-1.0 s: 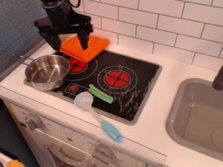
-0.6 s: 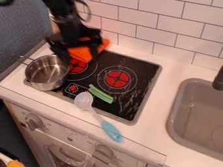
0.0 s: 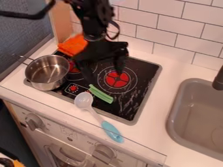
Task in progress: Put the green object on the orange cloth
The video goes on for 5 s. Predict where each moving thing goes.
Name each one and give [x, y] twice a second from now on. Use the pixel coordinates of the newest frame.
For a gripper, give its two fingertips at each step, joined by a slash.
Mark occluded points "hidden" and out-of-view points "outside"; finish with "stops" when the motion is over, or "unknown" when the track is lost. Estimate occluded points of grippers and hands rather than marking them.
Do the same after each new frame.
green toy celery stick: [101, 94] [101, 94] [101, 94] [103, 94] [105, 95] [101, 66] [97, 38] [88, 41] [86, 46] [85, 50] [85, 51]
white ladle with blue handle: [98, 116] [98, 116] [98, 114] [94, 117] stops
black robot gripper: [90, 83]/[119, 74] [93, 96]/[118, 85] [95, 103]/[119, 93] [100, 100]/[111, 95] [101, 100]/[110, 96] [99, 72]/[106, 67] [96, 43]/[102, 39] [87, 47]/[93, 43] [85, 52]/[94, 47] [83, 57]/[99, 48] [77, 47]/[96, 37]

